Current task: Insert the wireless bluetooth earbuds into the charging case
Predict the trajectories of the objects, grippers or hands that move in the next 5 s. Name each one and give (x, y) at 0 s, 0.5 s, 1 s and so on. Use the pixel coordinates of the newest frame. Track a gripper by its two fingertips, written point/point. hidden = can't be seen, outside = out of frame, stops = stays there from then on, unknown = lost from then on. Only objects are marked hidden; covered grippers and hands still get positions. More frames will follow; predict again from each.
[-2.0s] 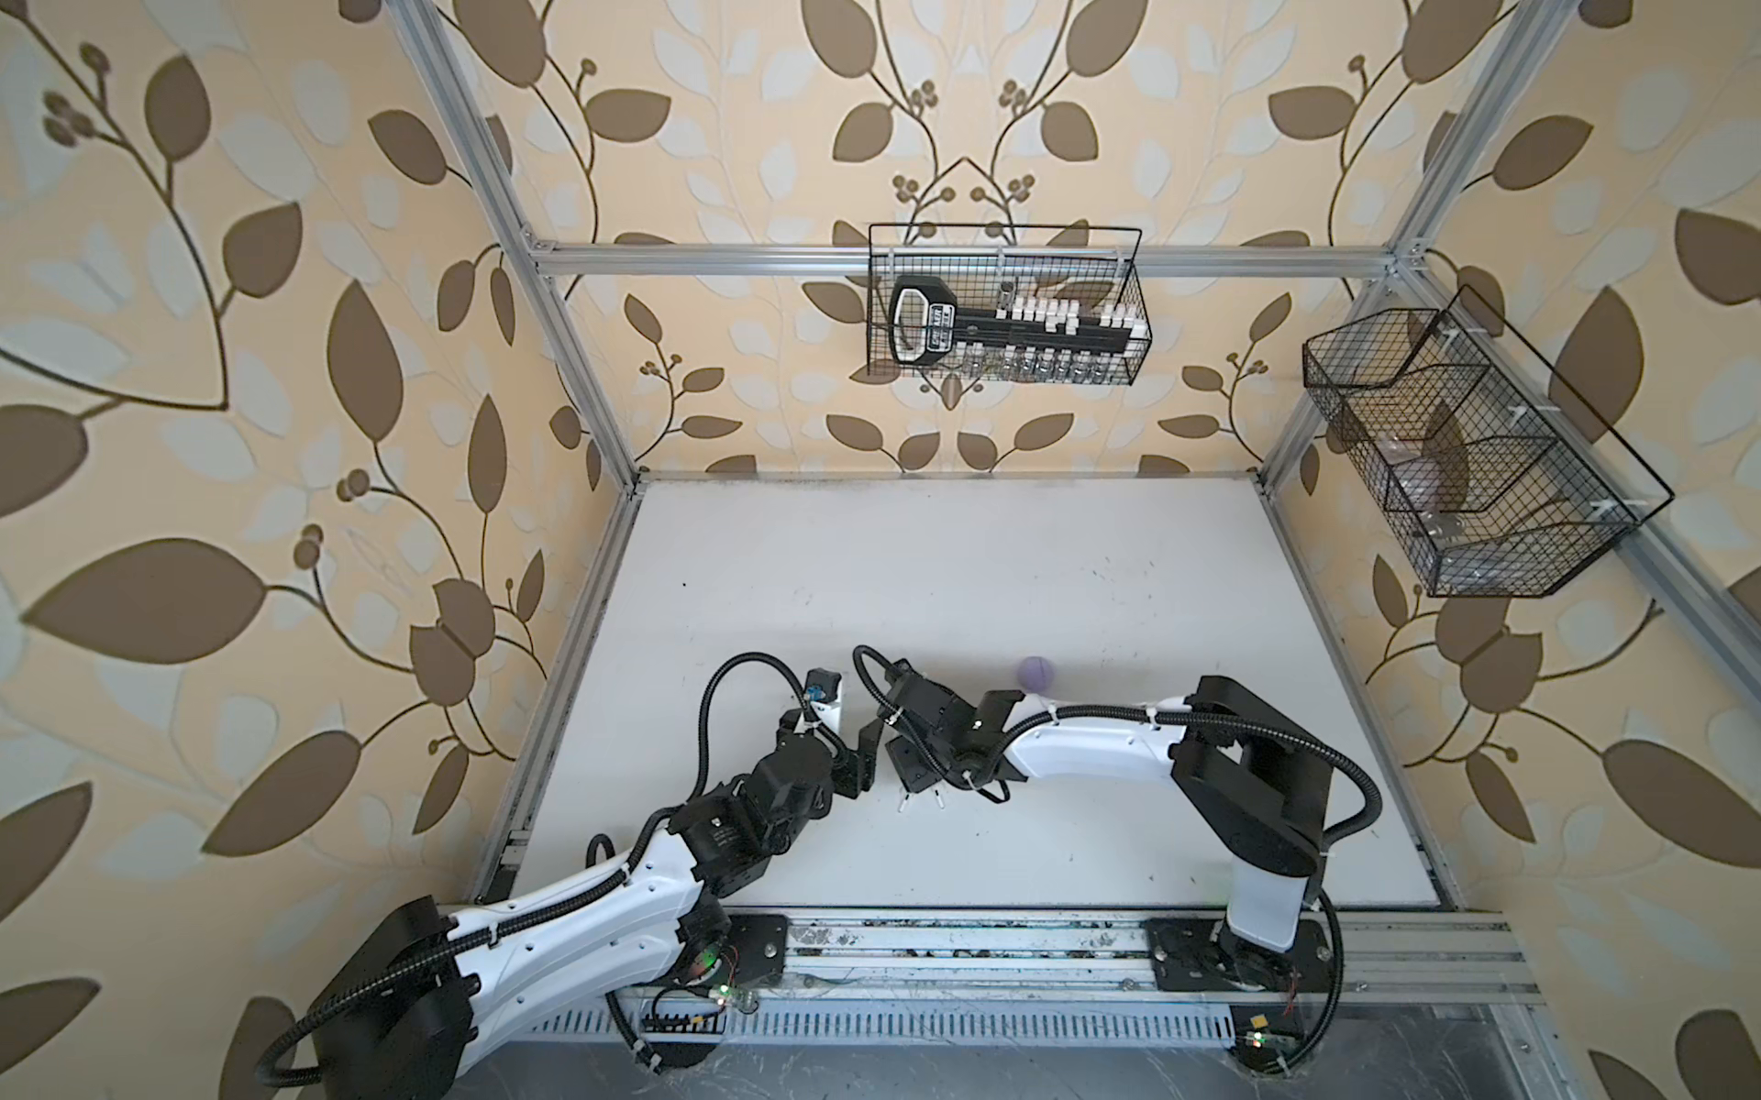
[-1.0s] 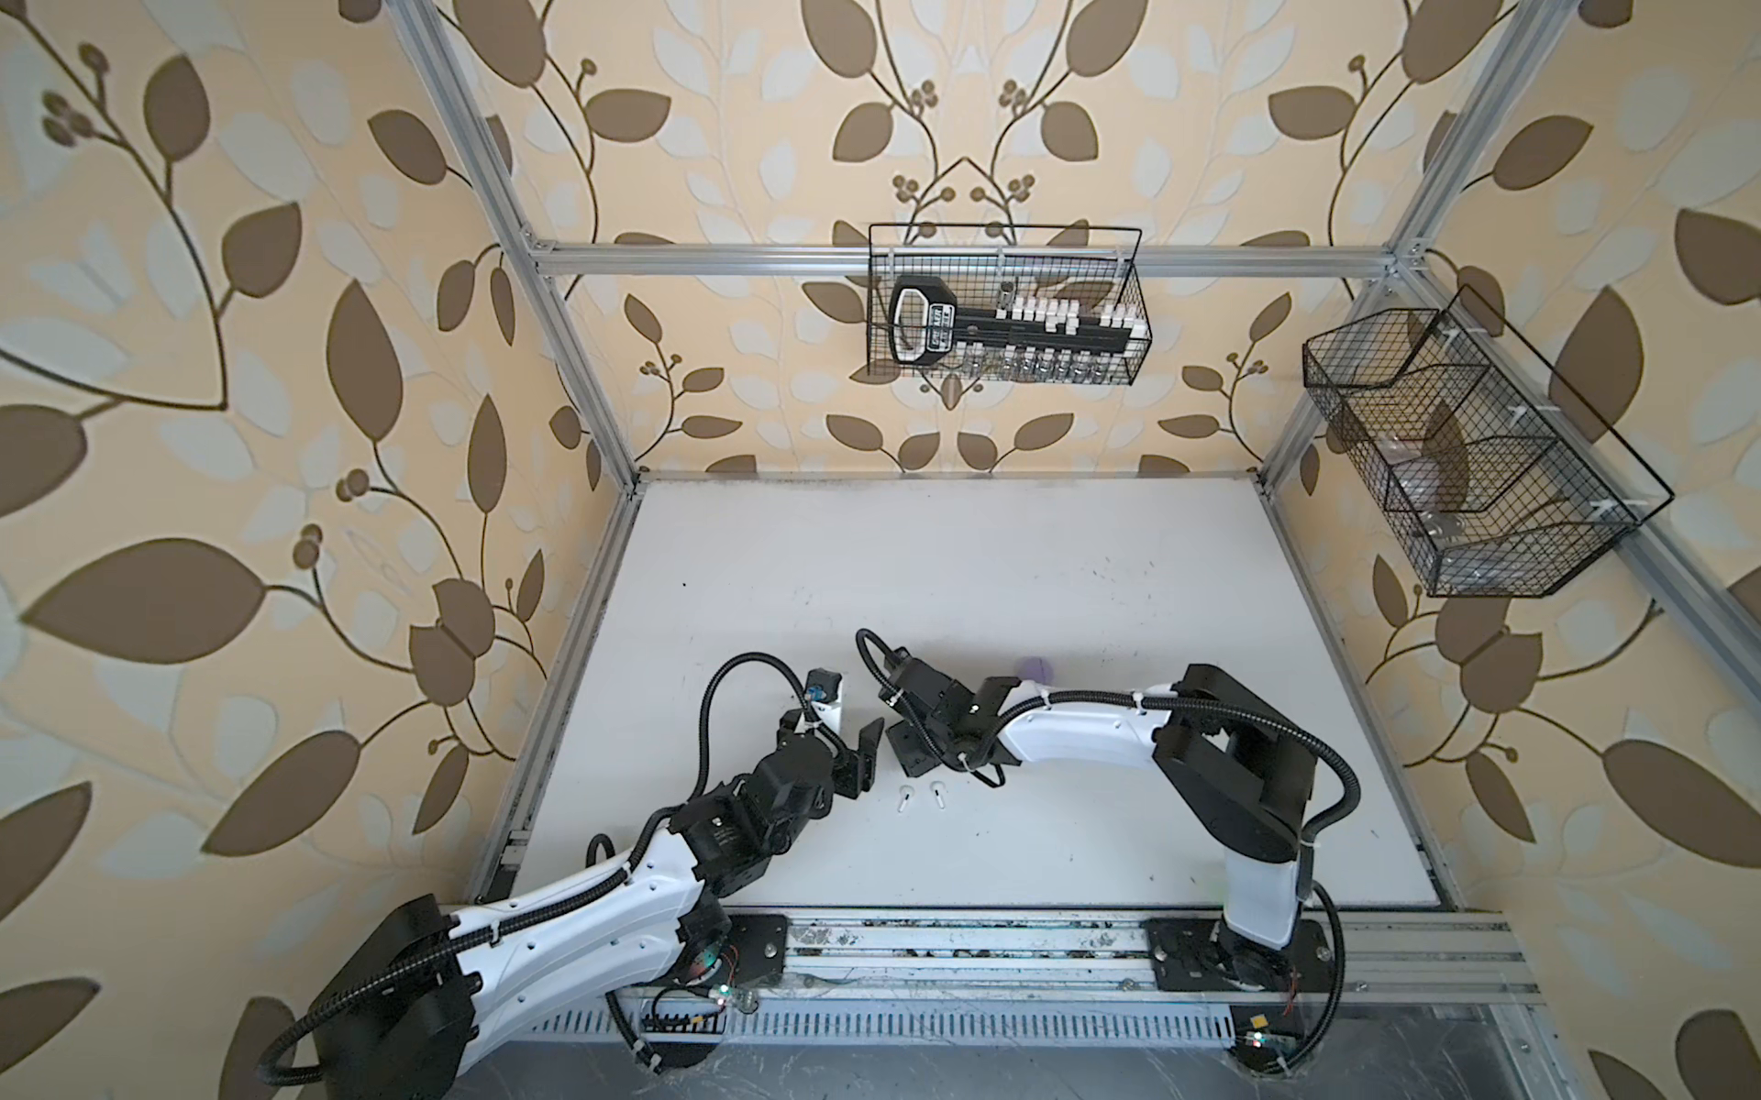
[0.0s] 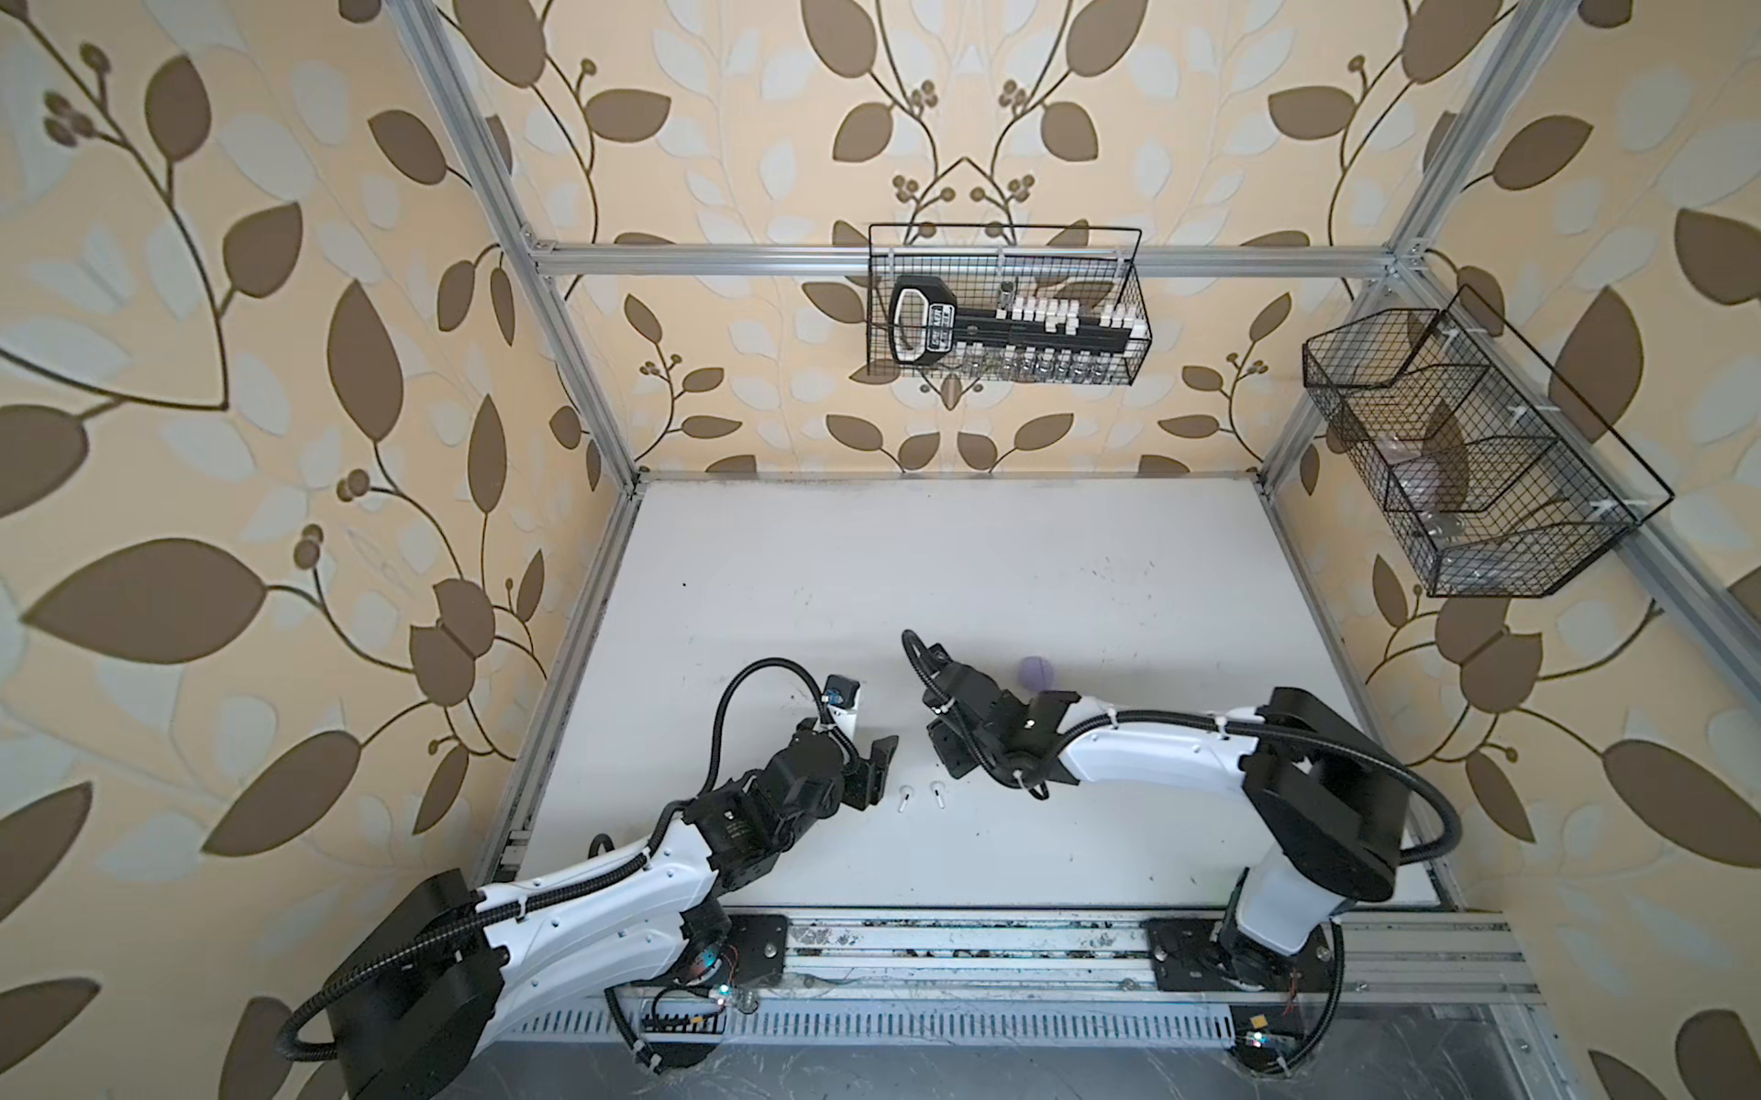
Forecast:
white round charging case: hidden (1006, 736) (1024, 757) (1024, 762) (1014, 761) (1006, 758) (1001, 753) (1005, 752) (1018, 760) (1004, 773) (1004, 775)
left gripper: (900, 737)/(875, 740) (952, 748)/(926, 741) (999, 770)/(978, 745) (1010, 771)/(994, 743) (1012, 773)/(999, 745) (1009, 772)/(998, 745) (1006, 766)/(993, 745) (1005, 760)/(996, 746) (1018, 768)/(1004, 751) (1007, 782)/(993, 762) (1007, 784)/(993, 764)
right gripper: (944, 759)/(935, 731) (1000, 759)/(1009, 733) (1008, 772)/(1027, 752) (1008, 782)/(1027, 759) (1000, 783)/(1019, 758) (996, 780)/(1012, 755) (996, 778)/(1008, 750) (1001, 775)/(1018, 749) (1025, 774)/(1056, 764) (1037, 773)/(1074, 772) (1021, 783)/(1062, 766)

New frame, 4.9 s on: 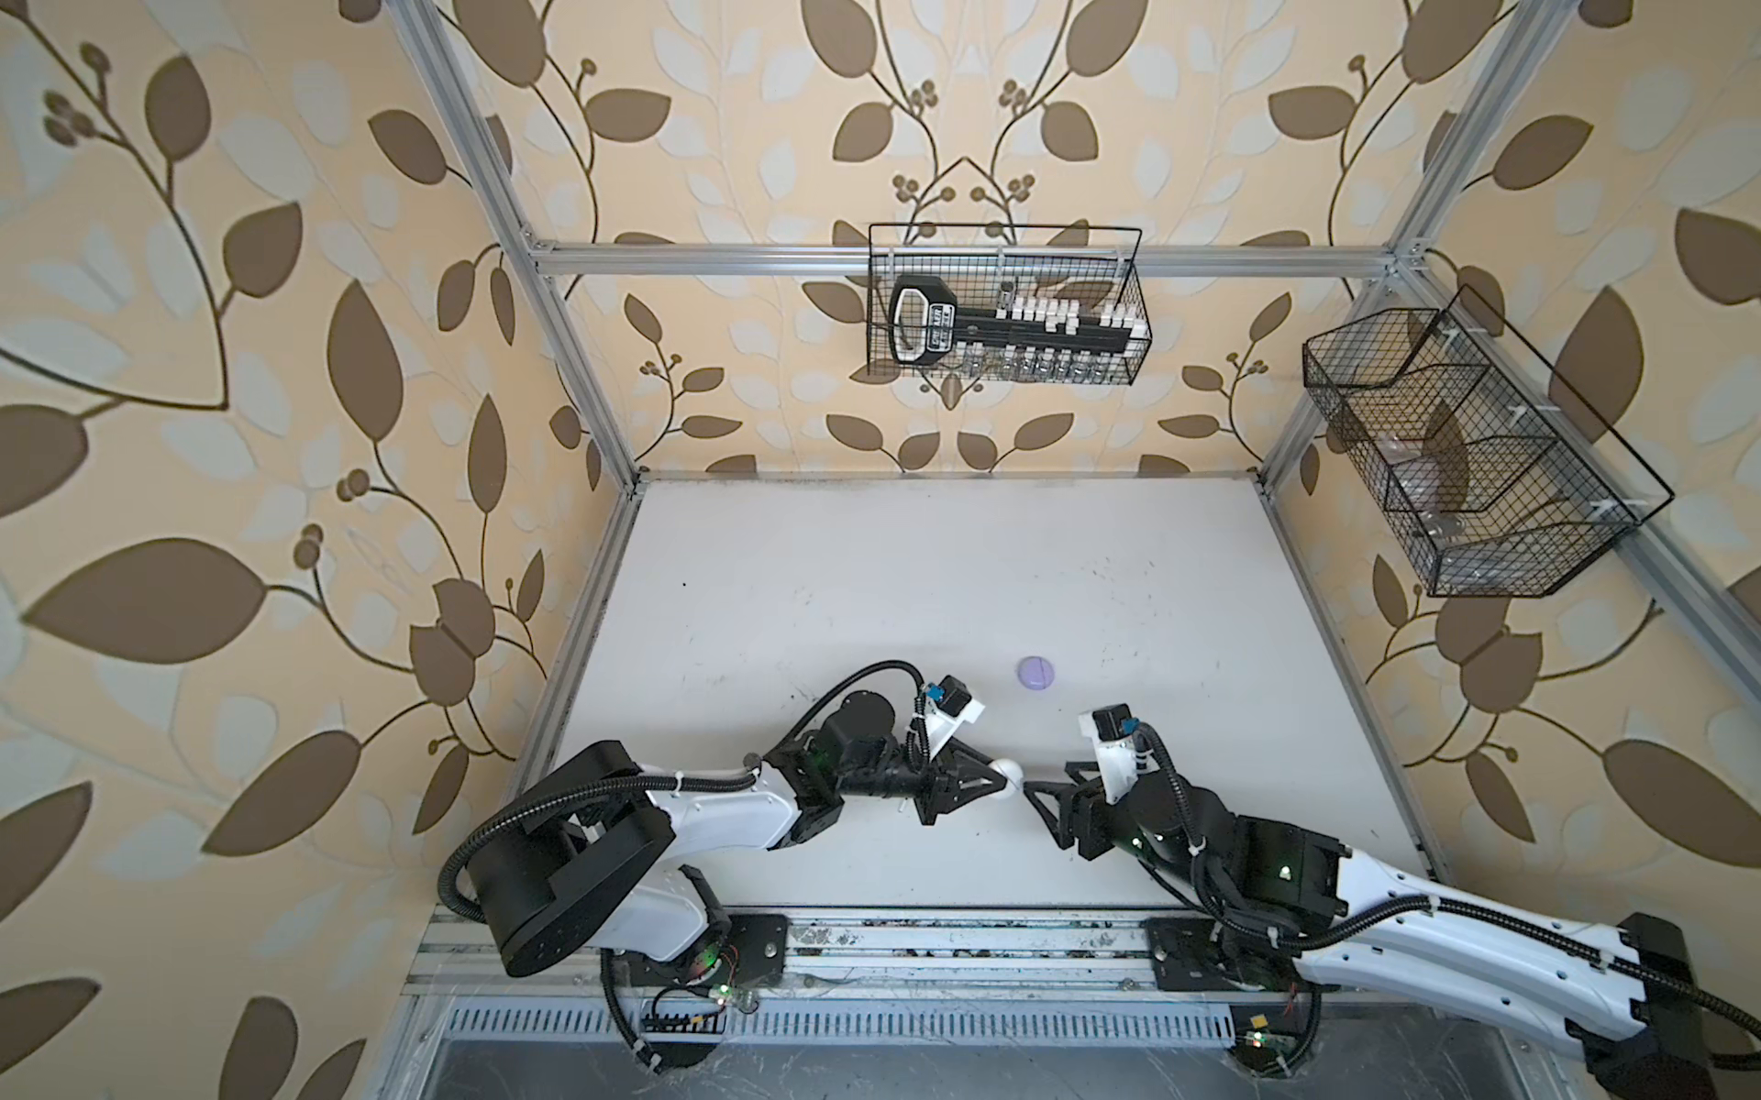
white round charging case: (1004, 775) (1004, 773) (1001, 767) (1000, 767) (1002, 766) (1022, 760) stops
left gripper: (1007, 784)/(993, 764) (1007, 784)/(993, 764) (1007, 778)/(991, 759) (1003, 776)/(989, 757) (1003, 774)/(989, 755) (1022, 768)/(1009, 749) stops

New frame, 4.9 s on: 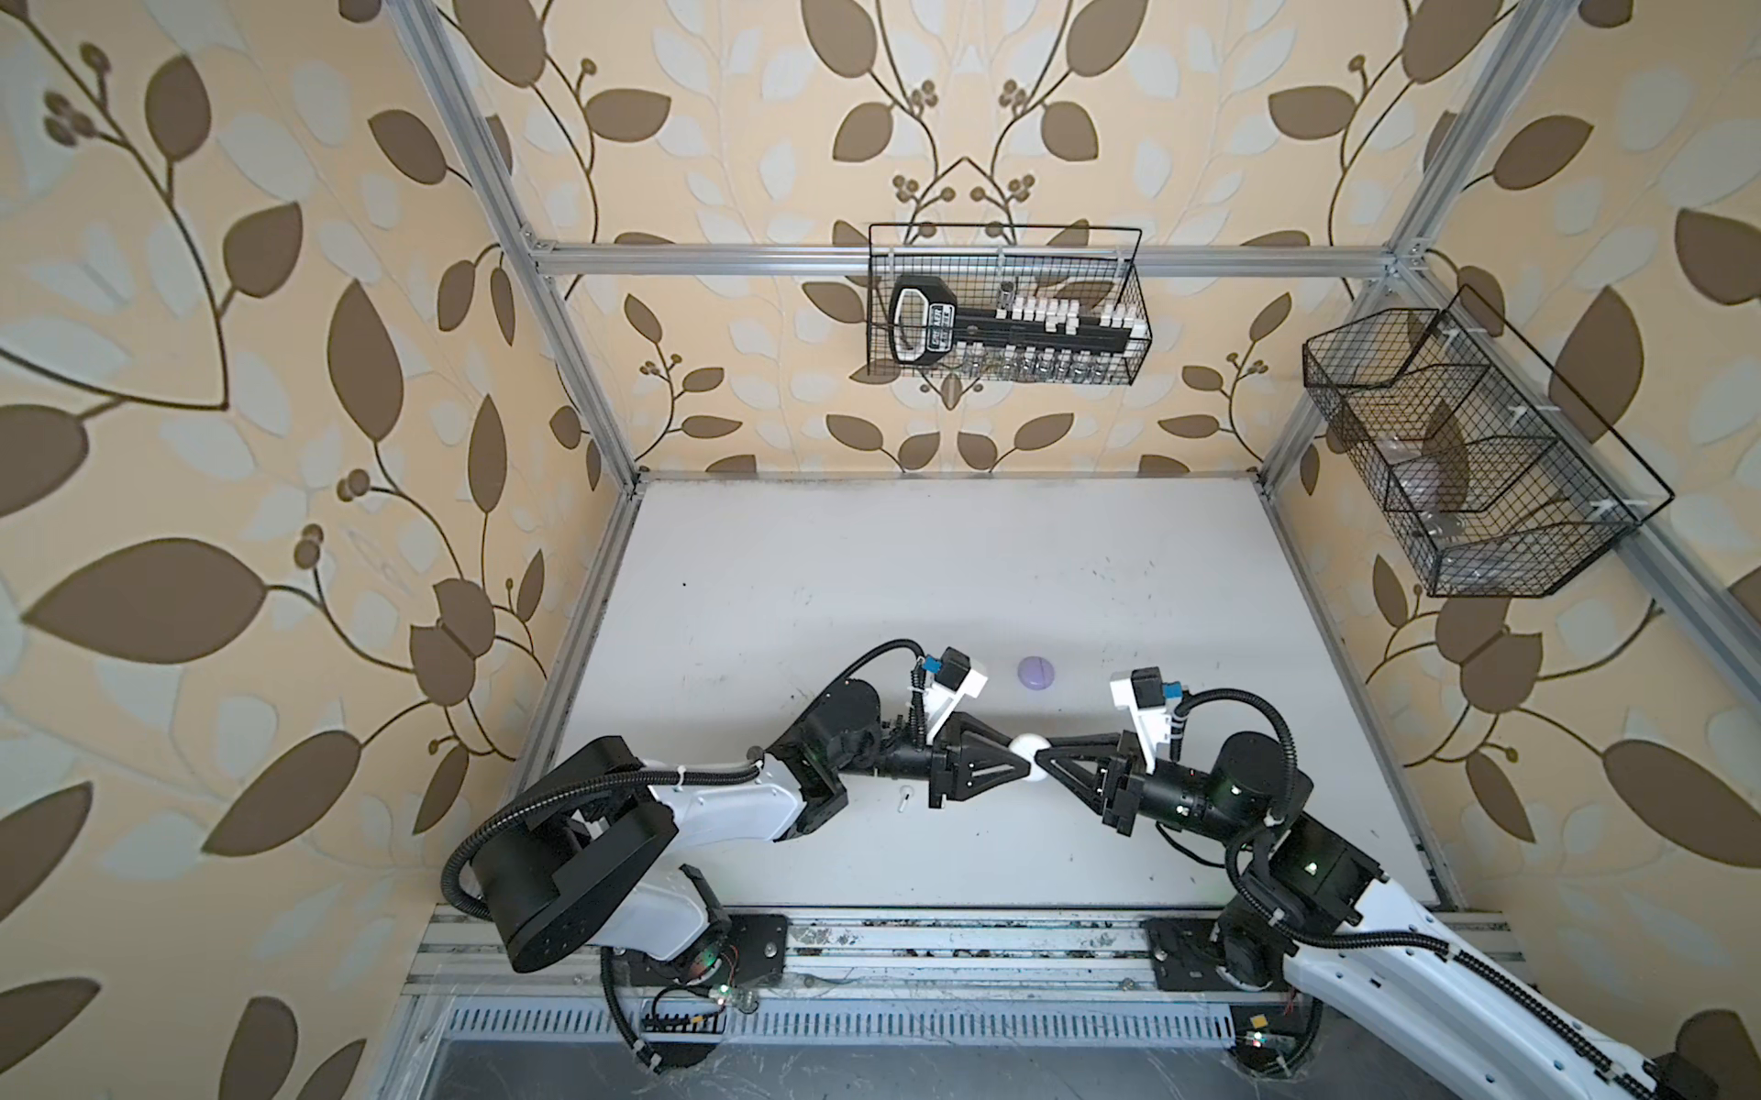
white round charging case: (1029, 754) (1029, 756) (1010, 751) (1001, 762) (999, 762) (993, 752) (962, 725) (917, 690) (897, 676) stops
left gripper: (1032, 767)/(1015, 745) (1029, 767)/(1015, 748) (1010, 762)/(993, 742) (1001, 773)/(985, 751) (1001, 775)/(985, 754) (996, 768)/(977, 748) (969, 741)/(948, 727) (927, 706)/(905, 698) (908, 692)/(886, 687) stops
right gripper: (1035, 759)/(1048, 742) (1032, 762)/(1046, 737) (1051, 740)/(1073, 720) (1026, 767)/(1051, 751) (1015, 764)/(1040, 748) (1025, 749)/(1050, 740) (993, 766)/(1014, 758) (947, 793)/(956, 776) (931, 800)/(934, 778) stops

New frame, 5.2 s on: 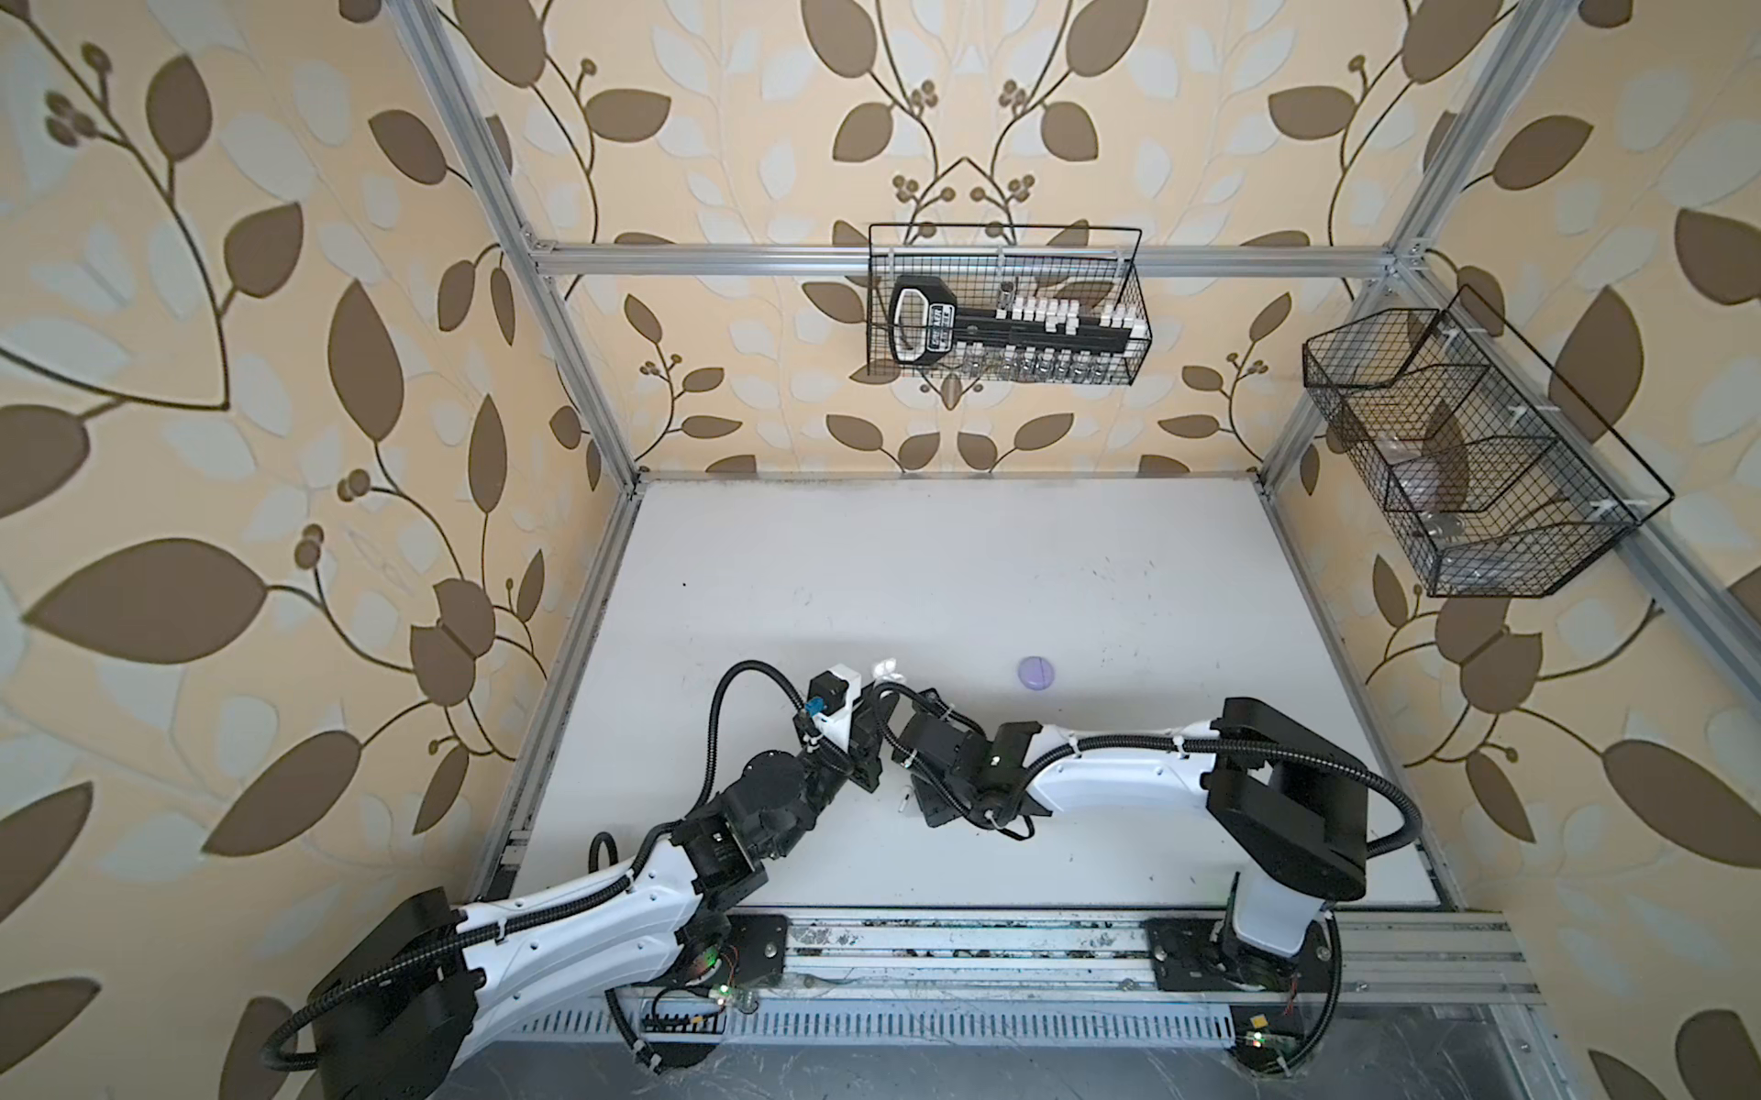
white round charging case: (886, 674) (886, 674) (886, 676) (914, 702) (932, 713) (947, 721) (963, 729) (962, 725) stops
left gripper: (897, 690)/(875, 685) (897, 690)/(875, 685) (900, 693)/(878, 687) (925, 718)/(903, 708) (942, 730)/(920, 718) (957, 739)/(935, 725) (971, 748)/(949, 731) (970, 741)/(948, 726) stops
right gripper: (925, 800)/(930, 778) (927, 795)/(930, 784) (930, 797)/(933, 786) (971, 784)/(974, 773) (989, 764)/(992, 755) (1001, 744)/(1005, 736) (1013, 723)/(1018, 718) (983, 713)/(989, 705) (966, 708)/(971, 700) stops

